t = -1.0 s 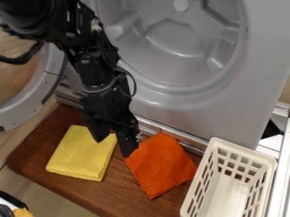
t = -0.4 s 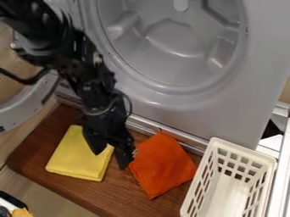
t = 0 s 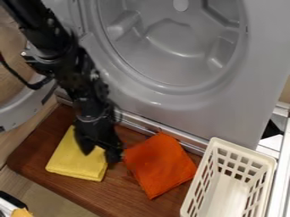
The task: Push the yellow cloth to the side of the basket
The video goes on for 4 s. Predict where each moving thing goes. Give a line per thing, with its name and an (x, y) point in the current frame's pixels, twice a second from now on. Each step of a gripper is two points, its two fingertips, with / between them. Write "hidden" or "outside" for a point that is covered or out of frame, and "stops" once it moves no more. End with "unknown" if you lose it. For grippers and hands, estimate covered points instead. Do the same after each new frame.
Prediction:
yellow folded cloth: (82, 153) (82, 153) (82, 153) (83, 153) (90, 157) (108, 169) (127, 180) (131, 186) (131, 187)
orange folded cloth: (160, 164) (160, 164) (160, 164) (160, 164) (160, 164) (169, 166) (179, 169) stops
black robot gripper: (86, 154)/(111, 167) (68, 152)/(94, 164) (58, 152)/(84, 163) (64, 154)/(89, 165) (72, 158)/(97, 169) (92, 166)/(117, 181) (113, 175)/(136, 193) (114, 183)/(138, 202) (107, 165)/(132, 182)

